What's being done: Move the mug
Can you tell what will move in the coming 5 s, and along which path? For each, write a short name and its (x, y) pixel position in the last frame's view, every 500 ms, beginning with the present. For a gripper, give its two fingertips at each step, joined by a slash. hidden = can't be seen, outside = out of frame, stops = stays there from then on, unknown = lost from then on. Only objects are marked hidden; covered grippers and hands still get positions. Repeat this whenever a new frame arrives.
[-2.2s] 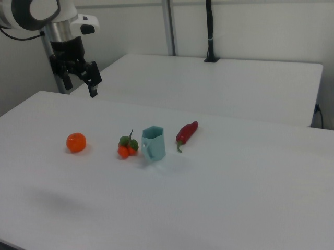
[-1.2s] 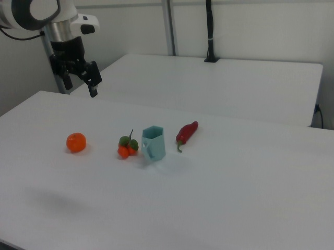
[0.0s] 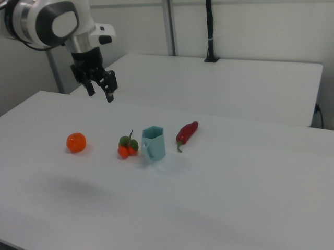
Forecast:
light blue hexagonal mug: (153, 144) (153, 144) (153, 144) (153, 144) (153, 144) (153, 144) (153, 144) (153, 144) (154, 143) (155, 142) (141, 133)
gripper: (112, 101)/(94, 96) (130, 117)/(115, 112) (142, 132)/(128, 126) (150, 144)/(136, 139) (156, 151)/(142, 146) (154, 152)/(140, 147) (151, 153)/(137, 149) (153, 153)/(141, 150) (150, 153)/(145, 152) (151, 153)/(145, 152) (148, 141)/(143, 140)

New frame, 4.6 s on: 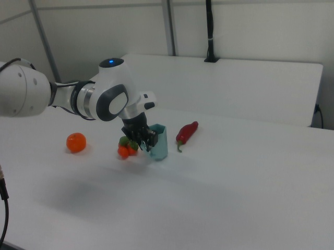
light blue hexagonal mug: (155, 142) (136, 129) (117, 116) (96, 120) (87, 145) (91, 169) (96, 184) (100, 187) (102, 187) stops
gripper: (151, 151)/(145, 150) (145, 134)/(139, 133) (119, 117)/(112, 116) (91, 124)/(84, 123) (76, 154)/(67, 153) (85, 180)/(77, 180) (92, 196)/(83, 195) (100, 199)/(92, 199) (103, 199)/(94, 199) (105, 202)/(92, 202) (109, 190)/(82, 188)

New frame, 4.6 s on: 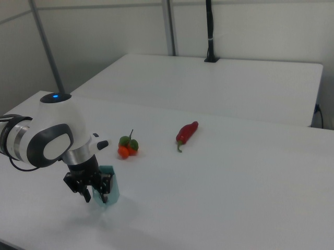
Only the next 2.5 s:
gripper: (106, 202)/(92, 201) (108, 185)/(81, 183) (88, 129)/(62, 123) (67, 102)/(44, 93) (89, 95)/(69, 86) (101, 91)/(79, 84)

